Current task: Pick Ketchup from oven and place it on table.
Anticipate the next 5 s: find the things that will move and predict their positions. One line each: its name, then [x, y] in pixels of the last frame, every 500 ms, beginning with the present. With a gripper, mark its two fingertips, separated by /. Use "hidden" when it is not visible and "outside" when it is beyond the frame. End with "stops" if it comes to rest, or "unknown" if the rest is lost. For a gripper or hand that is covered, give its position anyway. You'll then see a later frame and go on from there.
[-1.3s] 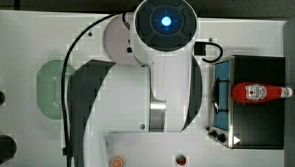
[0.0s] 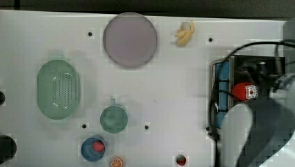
red ketchup bottle: [260, 93] [260, 92] [259, 92] [261, 92] [264, 93] [271, 87] [244, 80] [182, 79] [157, 74] [161, 81] [162, 84]
gripper: [257, 104]/[248, 74] [280, 112]/[278, 83] [269, 106]/[268, 81] [255, 101]/[254, 78] [257, 102]/[258, 86] [265, 96]/[265, 78] [241, 90]/[234, 70] [175, 75]/[160, 56] [156, 85]/[143, 71] [164, 106]/[155, 95] [164, 105]/[153, 92]

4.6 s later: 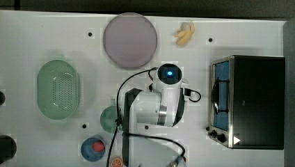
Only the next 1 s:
gripper: [166, 108]/[157, 97] [163, 103]/[151, 89] [163, 95]/[149, 78]

